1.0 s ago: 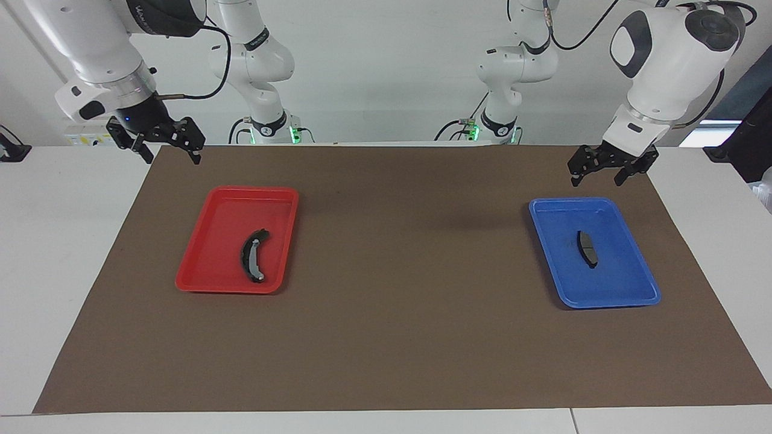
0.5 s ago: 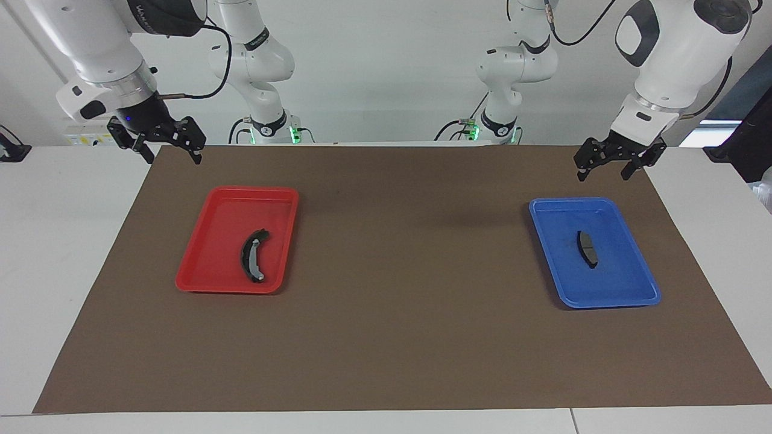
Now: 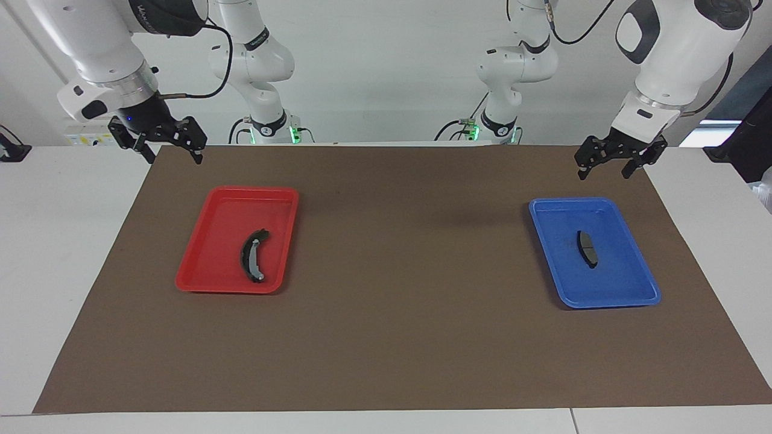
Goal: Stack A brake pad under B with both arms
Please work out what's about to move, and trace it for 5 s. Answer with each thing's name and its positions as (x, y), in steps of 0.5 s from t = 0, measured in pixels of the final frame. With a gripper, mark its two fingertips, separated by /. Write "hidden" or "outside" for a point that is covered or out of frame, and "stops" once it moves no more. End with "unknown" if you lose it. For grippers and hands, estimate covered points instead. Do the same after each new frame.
curved black and grey brake shoe: (253, 256) (253, 256) (253, 256) (253, 256) (253, 256) (253, 256) (254, 256) (249, 253) (236, 243) (237, 241) (250, 240)
small dark brake pad: (586, 248) (586, 248) (586, 248) (586, 248) (586, 248) (586, 248) (584, 236) (535, 230) (456, 232) (433, 242) (432, 243)
robot's left gripper: (585, 176)/(625, 175) (591, 185)/(631, 183) (590, 220)/(627, 220) (587, 252)/(620, 252) (577, 250)/(606, 250) (579, 251)/(597, 251) (591, 241)/(605, 241) (526, 230)/(539, 229) (448, 233)/(461, 232) (424, 245)/(436, 244) (418, 246)/(449, 243)
robot's right gripper: (153, 160)/(197, 161) (163, 173)/(207, 172) (198, 220)/(236, 219) (232, 245)/(266, 245) (241, 254)/(265, 254) (243, 255)/(263, 255) (244, 255)/(261, 255) (244, 253)/(258, 253) (225, 237)/(242, 236) stops

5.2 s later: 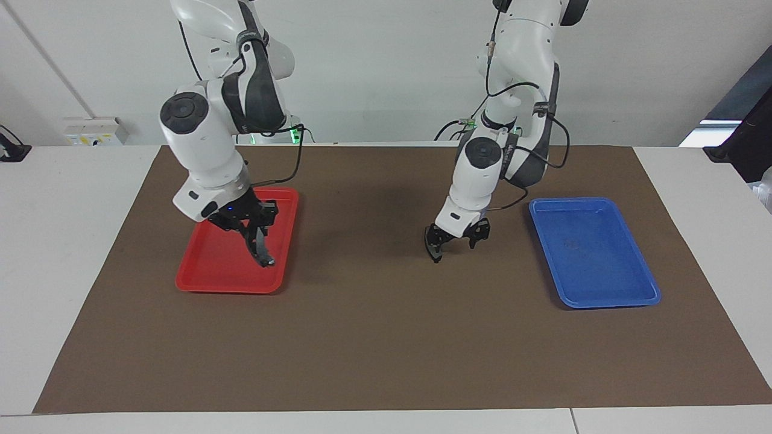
curved black and grey brake shoe: (257, 240) (375, 224) (416, 232) (431, 240) stops
robot's left gripper: (438, 251)/(470, 247) (524, 234)/(560, 233) (589, 199)/(627, 196) (597, 178)/(637, 176) stops
robot's right gripper: (249, 235)/(266, 233) (368, 219)/(384, 217) (418, 235)/(432, 232) (418, 243)/(432, 240) (420, 242)/(433, 239) (417, 240)/(436, 236) (349, 235)/(387, 232) (206, 176)/(247, 179) (158, 143)/(200, 144) (143, 147)/(185, 146) unknown

